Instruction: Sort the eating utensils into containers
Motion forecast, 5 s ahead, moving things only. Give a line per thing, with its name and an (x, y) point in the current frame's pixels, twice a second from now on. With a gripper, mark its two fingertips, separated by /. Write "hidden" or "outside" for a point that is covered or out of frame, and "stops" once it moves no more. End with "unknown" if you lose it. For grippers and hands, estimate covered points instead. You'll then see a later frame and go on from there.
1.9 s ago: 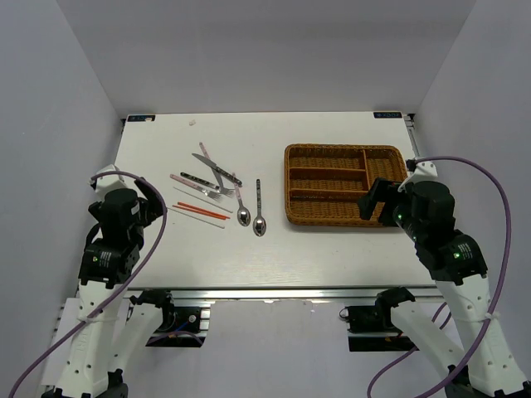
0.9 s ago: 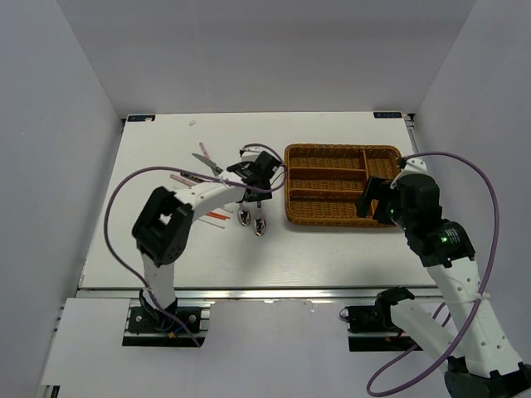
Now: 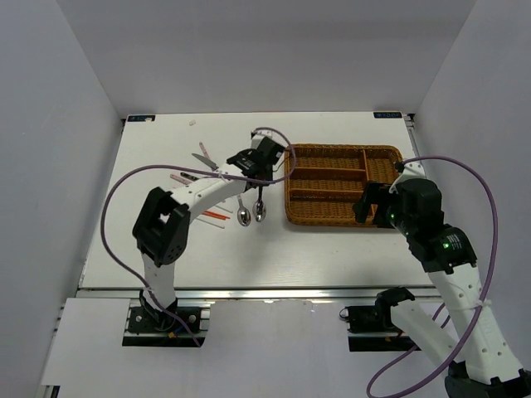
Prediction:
dark-handled spoon: (261, 192) (319, 188) (327, 204) (327, 209) stops
pink-handled spoon: (240, 201) (240, 201) (240, 201) (240, 201) (240, 201) (241, 201) (255, 199) (277, 187) (327, 190) (328, 209) (328, 213)
robot's left gripper: (262, 178)/(262, 178) (342, 171)/(342, 172) (336, 199)/(338, 210) (299, 142)/(326, 154) (223, 190)/(239, 185) (235, 195)/(245, 191) (251, 191)/(251, 191) (274, 175)/(274, 175) (335, 188)/(335, 188) (331, 187)/(335, 211) (245, 118)/(272, 115)
robot's right gripper: (355, 205)/(383, 208) (357, 202)/(385, 202) (360, 204)/(389, 204) (356, 201)/(385, 200) (348, 201)/(375, 199) (344, 204)/(371, 202) (344, 202)/(370, 201) (345, 201)/(372, 199) (351, 198)/(378, 196) (355, 203)/(384, 201) (351, 199)/(378, 197)

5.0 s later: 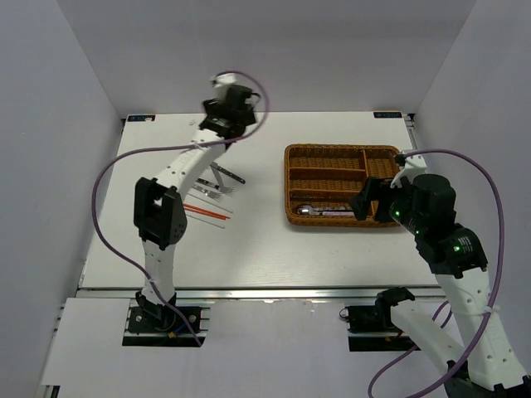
dark-handled knife: (218, 167) (218, 167) (219, 167) (246, 155) (319, 157) (327, 182) (327, 189) stops
pink-handled knife: (212, 167) (212, 167) (212, 167) (212, 167) (212, 167) (212, 167) (212, 167) (212, 167) (212, 167) (215, 164) (247, 146)
robot's left gripper: (221, 123)/(247, 116) (223, 169)/(232, 163) (225, 173)/(227, 172) (250, 159)/(252, 158) (307, 166)/(308, 169) (316, 171)/(321, 187) (249, 128)/(275, 129) (189, 156)/(205, 146) (202, 158)/(207, 156) (208, 154)/(208, 154) (245, 137)/(245, 137)

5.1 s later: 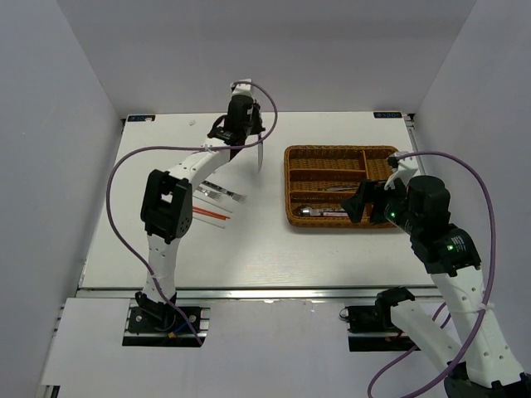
pink-handled knife: (260, 139) (313, 147) (332, 167) (325, 185) (324, 186) (324, 186) (324, 186) (324, 186) (324, 186) hidden (324, 186)
pink-handled fork: (196, 187) (196, 187) (196, 187) (196, 187) (196, 187) (196, 187) (196, 187) (197, 180) (215, 169) (259, 188) (316, 155)
robot's left gripper: (258, 120)/(258, 120) (323, 135)/(323, 136) (343, 168)/(344, 169) (322, 136)/(338, 157) (163, 141)/(184, 122) (170, 176)/(181, 165) (173, 182)/(179, 176) (176, 180)/(176, 180) (212, 144)/(212, 144) (253, 161)/(253, 161) (208, 152)/(231, 135)
robot's right gripper: (343, 202)/(368, 198) (344, 202)/(370, 198) (345, 202)/(371, 198) (343, 201)/(370, 198) (323, 197)/(344, 194) (323, 200)/(344, 197) (323, 200)/(344, 197) (322, 200)/(343, 197) (276, 196)/(292, 188) (250, 191)/(258, 188) (325, 151)/(326, 152)

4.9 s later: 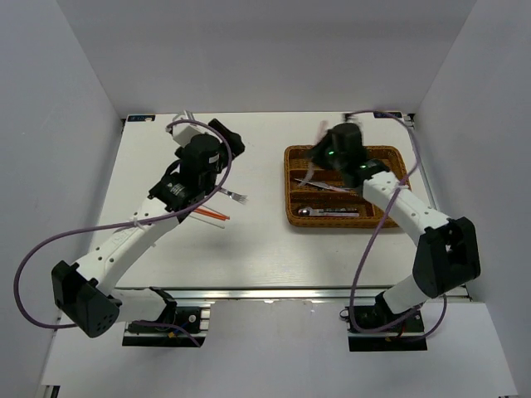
pink-handled fork: (314, 155) (325, 155) (329, 160) stops
dark-handled fork: (220, 188) (220, 188) (220, 188) (220, 188) (218, 191) (249, 178) (270, 186) (320, 172) (331, 162) stops
robot's left gripper: (214, 153)/(238, 137) (200, 165)/(225, 152) (186, 172)/(210, 159) (198, 180)/(212, 169) (204, 182)/(204, 182) (239, 164)/(239, 163) (268, 165)/(269, 165) (223, 160)/(248, 146) (200, 191)/(226, 178) (191, 198)/(216, 184) (154, 213)/(175, 193)
robot's right gripper: (306, 154)/(307, 155) (329, 150)/(330, 151) (330, 147)/(334, 163) (332, 122)/(347, 144) (332, 159)/(352, 175) (270, 181)/(286, 182) (260, 184)/(270, 183) (306, 170)/(307, 171) (336, 156)/(336, 157) (333, 142)/(336, 164) (244, 136)/(265, 135)

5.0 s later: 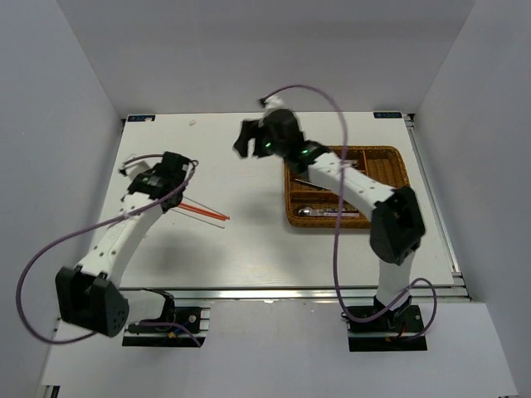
white chopstick: (200, 204) (200, 204) (200, 204) (200, 204) (207, 201) (257, 190) (338, 173) (373, 182) stops
robot's left gripper: (148, 214)/(168, 193) (125, 213)/(153, 195) (126, 219)/(153, 201) stops
robot's right gripper: (235, 146)/(256, 143) (207, 215)/(216, 203) (201, 199)/(207, 192) (204, 205)/(208, 199) (211, 200)/(211, 199) (229, 201)/(229, 201) (323, 155)/(323, 155) (385, 174)/(385, 174) (293, 165)/(316, 156) (222, 211)/(227, 206) (212, 221)/(217, 215)

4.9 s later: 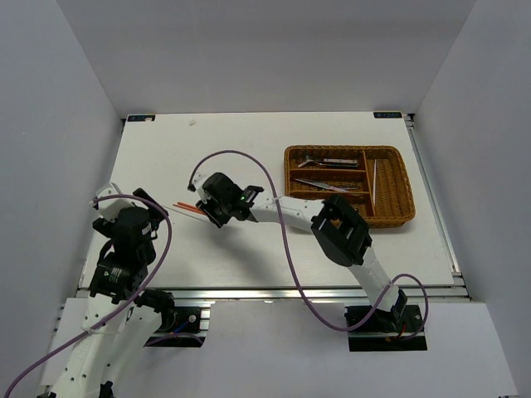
white chopstick: (193, 216) (193, 220) (193, 226) (259, 208) (370, 174) (380, 185) (376, 187) stops
robot's right gripper: (212, 221)/(217, 214) (213, 228)/(216, 223) (206, 238)/(206, 238) (242, 186)/(242, 186) (389, 177)/(389, 177) (374, 189)/(398, 192) (262, 174)/(281, 165) (219, 209)/(223, 204) (208, 209)/(212, 204) (208, 211)/(211, 207) (210, 209)/(210, 209)

